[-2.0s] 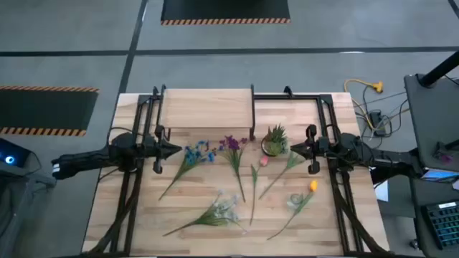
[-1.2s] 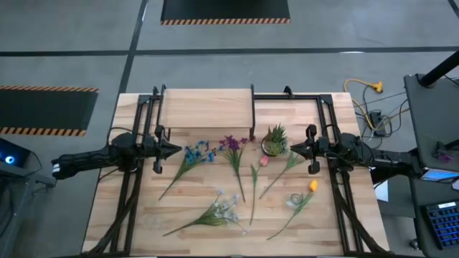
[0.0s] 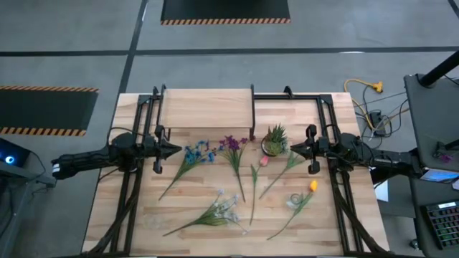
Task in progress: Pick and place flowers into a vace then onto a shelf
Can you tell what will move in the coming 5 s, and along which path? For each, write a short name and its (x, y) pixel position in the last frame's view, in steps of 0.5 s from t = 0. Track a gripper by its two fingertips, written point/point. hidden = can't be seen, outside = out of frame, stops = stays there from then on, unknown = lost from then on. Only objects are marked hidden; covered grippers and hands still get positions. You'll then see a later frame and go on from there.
robot's right gripper: (290, 148)/(290, 147) (290, 148)/(290, 147) (290, 148)/(290, 147) (290, 148)/(290, 147) (290, 148)/(290, 147) (290, 148)/(290, 147) (292, 146)/(292, 145) (298, 144)/(297, 137) (294, 154)/(290, 144) (271, 150)/(274, 143) (272, 157)/(279, 152)

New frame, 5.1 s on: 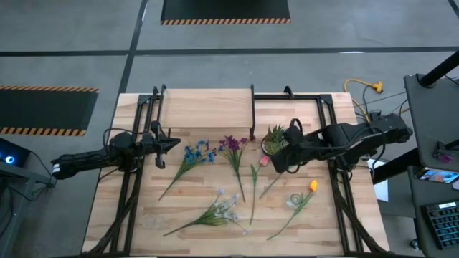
yellow tulip: (297, 208) (297, 208) (297, 208) (297, 208) (297, 208) (297, 208) (297, 208) (296, 207) (298, 206) (306, 201) (313, 197)
robot's right gripper: (276, 157)/(284, 153) (297, 171)/(307, 170) (312, 184)/(320, 183) (321, 181)/(329, 182) (313, 185)/(324, 185) (308, 186)/(322, 186) (308, 187)/(319, 187) (311, 187)/(317, 187) (313, 188)/(314, 188) (322, 180)/(323, 180) (317, 168)/(318, 168)

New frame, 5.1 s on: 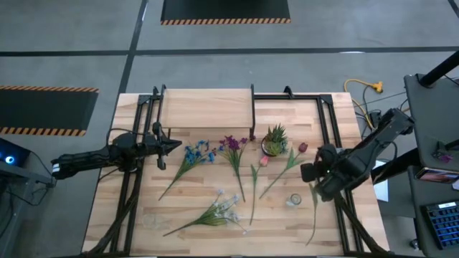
yellow tulip: (314, 196) (306, 183) (302, 168) (299, 162) (293, 171) (290, 178) (288, 184) (287, 190) (284, 183) (280, 177) (280, 177)
robot's right gripper: (314, 167)/(315, 167) (300, 152)/(300, 152) (298, 140)/(298, 139) (297, 138)/(298, 138) (287, 150)/(288, 150) (280, 168)/(280, 168) (276, 174)/(277, 174) (276, 178)/(280, 171) (276, 178)/(284, 166) (282, 173)/(289, 162) (284, 186)/(290, 174)

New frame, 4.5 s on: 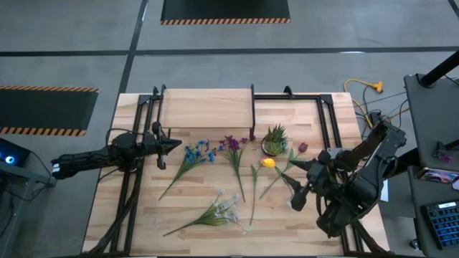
robot's right gripper: (282, 173)/(289, 162) (284, 186)/(290, 174) (289, 180)/(296, 171) (275, 214)/(277, 199) (262, 237)/(259, 222) (265, 205)/(261, 190) (290, 151)/(291, 137) (299, 129)/(305, 118) (307, 129)/(312, 121) (305, 130)/(311, 128) (296, 145)/(304, 145)

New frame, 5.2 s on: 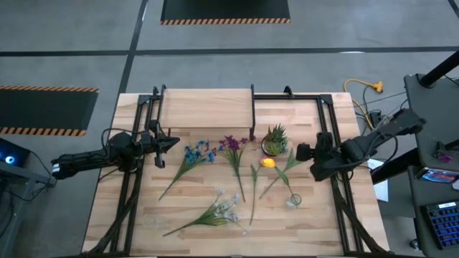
dark red tulip: (287, 167) (287, 167) (287, 167) (287, 167) (287, 167) (288, 167) (294, 169) (298, 169) (297, 158) (300, 139) (305, 123)
robot's right gripper: (298, 149)/(306, 150) (301, 153)/(310, 155) (300, 152)/(309, 155) (299, 150)/(307, 154) (295, 149)/(303, 153) (298, 151)/(305, 153) (302, 153)/(304, 153) (302, 151)/(302, 151) (300, 140)/(300, 140) (300, 117)/(301, 117) (305, 101)/(305, 101)

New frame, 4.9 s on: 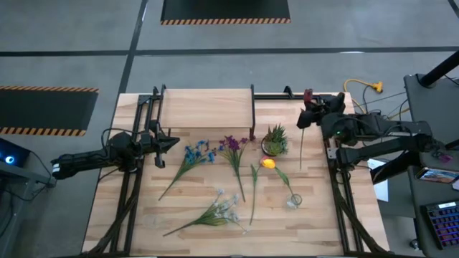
dark red tulip: (304, 123) (306, 123) (307, 136) (305, 148) (302, 160) (300, 170) (295, 179) (291, 187) (291, 191) (291, 195) (290, 197)
robot's right gripper: (305, 102)/(305, 102) (304, 104)/(304, 104) (305, 121)/(306, 121) (306, 138)/(306, 138) (306, 145)/(306, 145) (298, 156)/(299, 156) (293, 166)/(293, 165) (288, 179)/(288, 179) (287, 190)/(287, 190) stops

